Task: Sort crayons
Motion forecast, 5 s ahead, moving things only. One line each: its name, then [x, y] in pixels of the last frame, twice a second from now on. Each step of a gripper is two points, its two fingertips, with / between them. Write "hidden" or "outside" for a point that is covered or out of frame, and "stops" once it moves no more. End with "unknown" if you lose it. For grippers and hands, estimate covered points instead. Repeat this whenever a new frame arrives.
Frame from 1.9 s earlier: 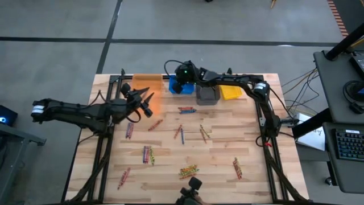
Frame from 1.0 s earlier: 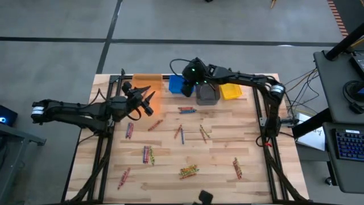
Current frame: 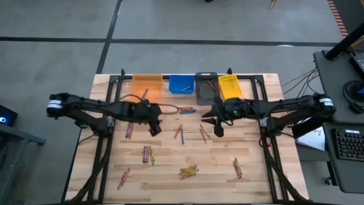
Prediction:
orange crayon: hidden hidden hidden hidden [161, 128] [164, 133] [169, 137] [170, 138] [170, 137] [169, 137] [173, 125]
red crayon: [154, 126] hidden hidden hidden hidden hidden hidden hidden hidden hidden [156, 134]
blue crayon: [183, 136] [183, 136] [183, 136] [183, 136] [183, 136] [183, 136] [183, 136] [184, 136] [185, 136] [186, 136] [192, 134]
robot's left gripper: [158, 117]/[160, 122] [154, 126]/[156, 130] [155, 124]/[157, 128] [155, 126]/[157, 129] [158, 128]/[158, 128] [158, 129]/[158, 129] [164, 130]/[164, 130] [169, 139]/[170, 142] [166, 138]/[168, 141] [166, 138]/[166, 138] [169, 125]/[169, 125]

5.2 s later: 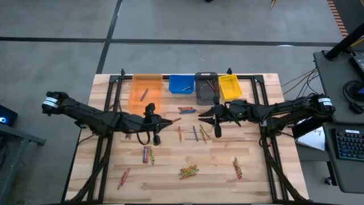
orange crayon: [174, 121] [184, 123] [187, 120] [191, 117] [194, 116] [196, 116] hidden hidden [228, 89] stops
robot's left gripper: [173, 122]/[173, 122] [184, 122]/[184, 122] [189, 119]/[189, 119] [193, 117]/[193, 117] [199, 118]/[199, 118] [198, 115]/[199, 118] [191, 105]/[194, 111] [180, 97]/[184, 102] [171, 88]/[175, 93] [159, 80]/[162, 84] [161, 76]/[164, 80]
robot's right gripper: [198, 119]/[198, 117] [198, 119]/[197, 113] [198, 119]/[197, 113] [197, 118]/[197, 112] [197, 116]/[197, 113] [197, 114]/[197, 114] [201, 90]/[201, 90] [225, 76]/[225, 76] [225, 82]/[227, 82] [222, 75]/[224, 73] [217, 77]/[219, 76]

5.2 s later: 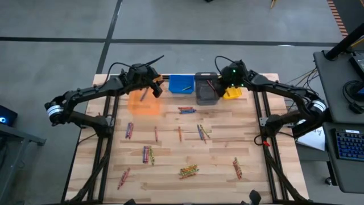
robot's left gripper: [160, 76]/[163, 81] [161, 75]/[164, 79] [157, 86]/[161, 89] [165, 100]/[167, 105] [169, 114]/[170, 120] [171, 119]/[171, 125] [174, 123]/[173, 128] [177, 127]/[174, 131] [178, 129]/[175, 133] [182, 130]/[178, 133] [180, 132]/[179, 133]
robot's right gripper: [215, 82]/[216, 80] [215, 84]/[216, 83] [213, 83]/[214, 82] [205, 87]/[206, 86] [202, 105]/[203, 104] [212, 122]/[213, 121] [225, 130]/[226, 129] stops

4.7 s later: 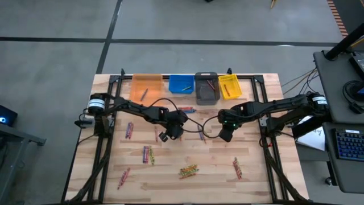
orange crayon: [180, 134] [181, 134] [181, 129] [181, 123] [182, 116] [183, 112] [185, 110] [185, 109] [186, 109] hidden hidden
robot's left gripper: [182, 130]/[178, 134] [179, 132]/[179, 133] [181, 128]/[181, 128] [184, 120]/[184, 120] [185, 115]/[185, 115] [186, 113]/[186, 113] [187, 109]/[187, 109] [187, 109]/[187, 109] [187, 108]/[187, 109] [186, 102]/[187, 108] [180, 83]/[182, 89]
robot's right gripper: [224, 130]/[225, 128] [223, 130]/[224, 128] [212, 127]/[212, 125] [197, 120]/[197, 119] [190, 117]/[190, 115] [188, 114]/[188, 112] [189, 111]/[190, 109] [186, 111]/[187, 104] [184, 107]/[184, 107] [191, 94]/[191, 94] [216, 72]/[216, 72]

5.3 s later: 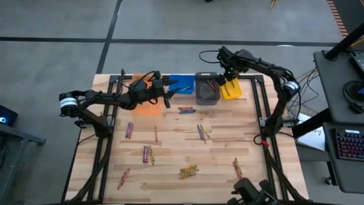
robot's left gripper: [178, 81]/[181, 87] [180, 80]/[182, 86] [178, 84]/[179, 90] [163, 70]/[165, 75] [163, 64]/[165, 69] [161, 60]/[163, 64] [161, 58]/[163, 63] [165, 67]/[167, 71] [171, 92]/[172, 95] [160, 110]/[162, 113] [157, 121]/[160, 123]
robot's right gripper: [229, 80]/[229, 79] [228, 81]/[228, 80] [230, 83]/[230, 83] [226, 80]/[226, 80] [229, 83]/[229, 83] [228, 84]/[229, 83] [226, 80]/[229, 78] [214, 75]/[217, 73] [206, 91]/[207, 89] [204, 105]/[205, 104] [206, 105]/[207, 103]

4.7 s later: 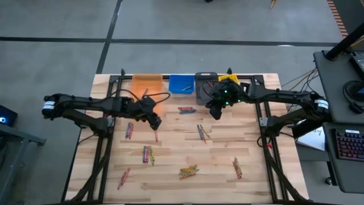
red crayon: [156, 134] [156, 134] [156, 134] [156, 134] [160, 132] [178, 118] [190, 107] [191, 104] stops
robot's left gripper: [157, 116]/[159, 118] [156, 125]/[160, 128] [153, 129]/[158, 132] [154, 130]/[157, 132] [161, 127]/[161, 127] [184, 113]/[184, 113] [192, 106]/[192, 106] [193, 101]/[193, 101] [194, 102]/[194, 102] [194, 102]/[194, 103] [187, 96]/[189, 101]
robot's right gripper: [206, 107]/[207, 105] [206, 105]/[207, 103] [207, 105]/[208, 104] [207, 105]/[208, 104] [205, 108]/[206, 106] [196, 111]/[196, 109] [195, 115]/[194, 110] [192, 109]/[191, 104] [186, 109]/[185, 106] [186, 107]/[186, 107] [191, 95]/[192, 95]

